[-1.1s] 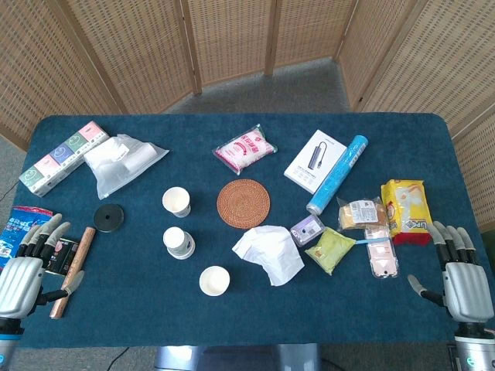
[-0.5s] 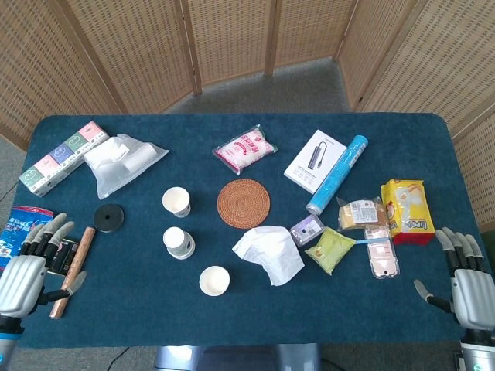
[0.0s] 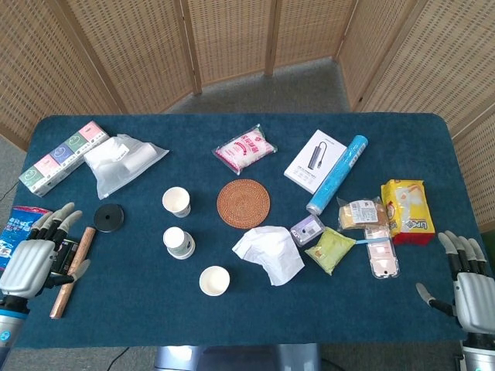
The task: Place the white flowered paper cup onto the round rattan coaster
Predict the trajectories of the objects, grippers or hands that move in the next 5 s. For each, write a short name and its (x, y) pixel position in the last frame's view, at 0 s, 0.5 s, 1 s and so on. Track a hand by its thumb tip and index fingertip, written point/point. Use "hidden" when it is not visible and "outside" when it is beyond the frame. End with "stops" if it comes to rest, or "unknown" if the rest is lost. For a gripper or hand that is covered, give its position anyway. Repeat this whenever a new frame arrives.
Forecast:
white flowered paper cup: (214, 281) (214, 281) (214, 281) (214, 281) (214, 281) (214, 282) (210, 281) (205, 265) (202, 233) (211, 209) (229, 198)
left robot hand: (89, 260)/(81, 212) (135, 271)/(143, 224) (180, 297)/(200, 254) (201, 305)/(225, 265) (209, 309)/(233, 270) (212, 304)/(234, 275) (213, 297)/(229, 274) (210, 280)/(224, 258) (208, 246)/(221, 224) (219, 221)/(228, 198) (237, 207)/(244, 186)
right robot hand: (418, 284)/(439, 233) (422, 284)/(444, 233) (425, 284)/(449, 234) (435, 287)/(463, 237) (438, 288)/(466, 238) (441, 290)/(470, 241) (440, 290)/(470, 242) (437, 290)/(466, 241) (435, 289)/(463, 240) (440, 291)/(469, 242) (452, 294)/(485, 246)

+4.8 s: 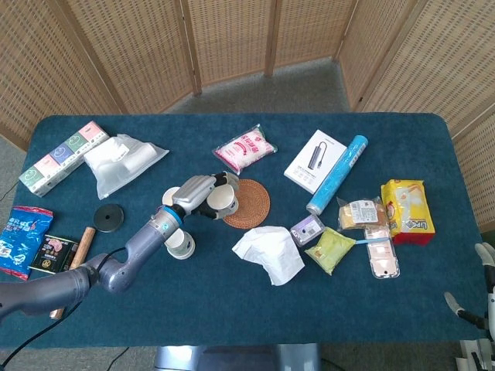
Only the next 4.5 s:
white flowered paper cup: (222, 200) (237, 196) (244, 199) (244, 198) (246, 201) stops
left robot hand: (231, 210)/(237, 188) (245, 204)/(252, 185) (252, 210)/(261, 188) (252, 204)/(261, 183) (254, 210)/(269, 172) (256, 202)/(268, 162) (242, 198)/(252, 154) (176, 218)/(183, 169) (111, 242)/(106, 193) (69, 261)/(54, 211)
right robot hand: (445, 293)/(476, 244) (460, 297)/(493, 249) (467, 301)/(493, 253) (468, 301)/(493, 253) (468, 301)/(493, 253) (464, 296)/(493, 248) (459, 289)/(493, 241) (449, 280)/(480, 231) (444, 285)/(474, 235) (439, 291)/(468, 240)

